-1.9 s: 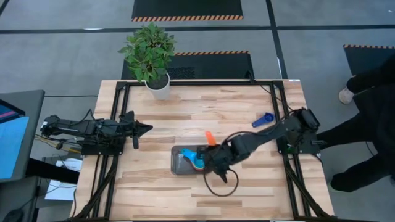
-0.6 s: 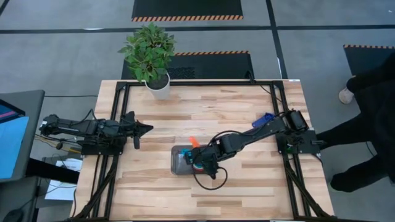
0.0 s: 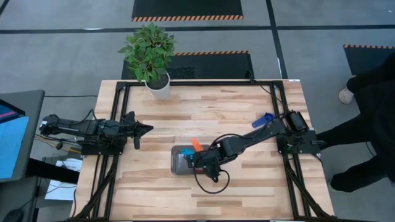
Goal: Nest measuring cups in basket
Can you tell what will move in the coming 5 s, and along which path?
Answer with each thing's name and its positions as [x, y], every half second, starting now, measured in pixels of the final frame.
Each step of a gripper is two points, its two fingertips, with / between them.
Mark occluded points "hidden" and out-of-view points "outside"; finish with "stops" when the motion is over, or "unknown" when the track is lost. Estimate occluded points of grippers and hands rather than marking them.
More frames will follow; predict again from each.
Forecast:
robot's right gripper: [197, 161]/[196, 161] [197, 163]/[195, 163] [194, 163]/[192, 163] [194, 160]/[192, 160] [196, 160]/[192, 160] [192, 144]/[187, 141] [200, 138]/[201, 134] [198, 139]/[200, 136] [197, 141]/[198, 139] [191, 146]/[191, 144] [185, 150]/[185, 148]

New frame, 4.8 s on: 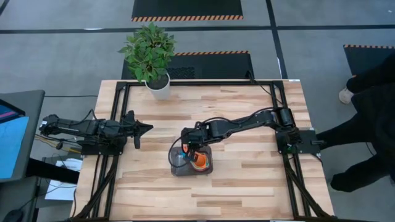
orange measuring cup: [196, 157] [196, 157] [196, 157] [196, 157] [196, 158] [196, 162] [196, 166] stops
gray basket: [192, 161] [192, 161] [192, 161] [192, 161] [192, 163] [193, 167] stops
robot's right gripper: [187, 146]/[188, 144] [185, 146]/[186, 144] [187, 142]/[187, 140] [188, 143]/[189, 141] [188, 147]/[189, 145] [185, 153]/[186, 151] [181, 159]/[181, 157] [225, 128]/[227, 126] [258, 126]/[260, 126] [268, 119]/[269, 119] [270, 120]/[270, 120]

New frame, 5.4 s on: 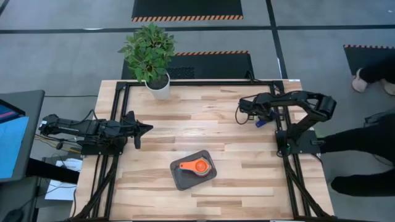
dark blue measuring cup: [266, 120] [239, 118] [229, 118] [227, 118] [226, 118] [209, 122] [187, 130] [175, 134] stops
robot's left gripper: [153, 127]/[153, 127] [153, 127]/[153, 127] [153, 127]/[153, 127] [153, 127]/[153, 127] [153, 127]/[153, 127] [153, 127]/[153, 127] [153, 127]/[153, 127] [153, 127]/[153, 127] [156, 128]/[156, 128] [166, 121]/[167, 123] [176, 124]/[181, 128]
robot's right gripper: [268, 119]/[268, 119] [244, 116]/[245, 116] [216, 115]/[217, 115] [234, 114]/[234, 114] [232, 114]/[233, 114] [213, 118]/[213, 118] [187, 126]/[187, 126] [171, 136]/[171, 136] [196, 118]/[197, 117] [234, 112]/[234, 112] [248, 120]/[249, 120]

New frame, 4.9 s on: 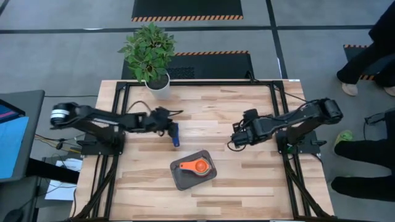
dark blue measuring cup: [174, 133] [176, 132] [176, 132] [176, 133] [176, 135] [179, 136] [183, 138] [186, 143] [190, 151] [193, 158] [194, 162]
robot's left gripper: [173, 120]/[178, 124] [181, 119]/[186, 124] [170, 118]/[176, 122] [172, 124]/[178, 128] [176, 127]/[181, 131] [179, 129]/[179, 129] [189, 123]/[189, 123] [193, 137]/[193, 137] [198, 149]/[198, 149] [202, 154]/[202, 154] [204, 163]/[204, 163]
robot's right gripper: [249, 117]/[250, 117] [247, 124]/[248, 123] [247, 125]/[247, 125] [248, 125]/[248, 125] [247, 126]/[248, 125] [247, 126]/[248, 126] [247, 126]/[248, 126] [260, 117]/[261, 117] [258, 112]/[259, 111] [247, 114]/[247, 114] [247, 114]/[247, 114]

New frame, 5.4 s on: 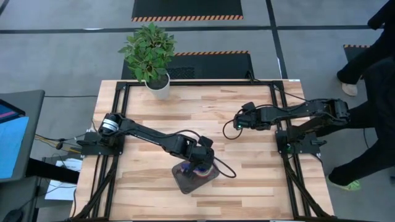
gray basket: [196, 172] [196, 172] [196, 172] [194, 171] [191, 168] [189, 166] stops
robot's left gripper: [205, 161]/[205, 162] [208, 164]/[207, 167] [202, 199]/[202, 199] [197, 200]/[197, 200] [189, 191]/[189, 191] [183, 183]/[183, 183] [177, 178]/[177, 178] [151, 175]/[151, 175] [148, 171]/[148, 171] [144, 175]/[144, 175] [142, 169]/[142, 169]
robot's right gripper: [246, 114]/[248, 114] [246, 115]/[246, 114] [240, 116]/[240, 116] [226, 125]/[226, 124] [226, 128]/[226, 127] [226, 127]/[227, 126] [225, 134]/[226, 133] [231, 156]/[231, 155] [243, 168]/[242, 166] [248, 183]/[247, 182] [257, 180]/[256, 179]

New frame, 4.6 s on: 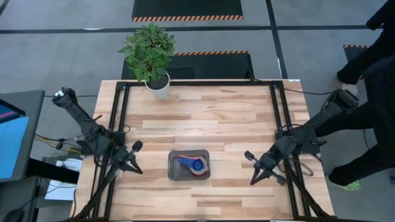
robot's left gripper: [142, 174]/[142, 174] [145, 166]/[145, 166] [146, 162]/[146, 162] [152, 150]/[152, 150] [153, 142]/[153, 142] [147, 141]/[147, 141] [149, 132]/[149, 132] [153, 137]/[153, 137] stops
robot's right gripper: [252, 186]/[251, 185] [258, 177]/[256, 176] [257, 166]/[256, 165] [260, 157]/[258, 156] [260, 153]/[258, 152] [260, 151]/[259, 150] [256, 146]/[255, 145] stops

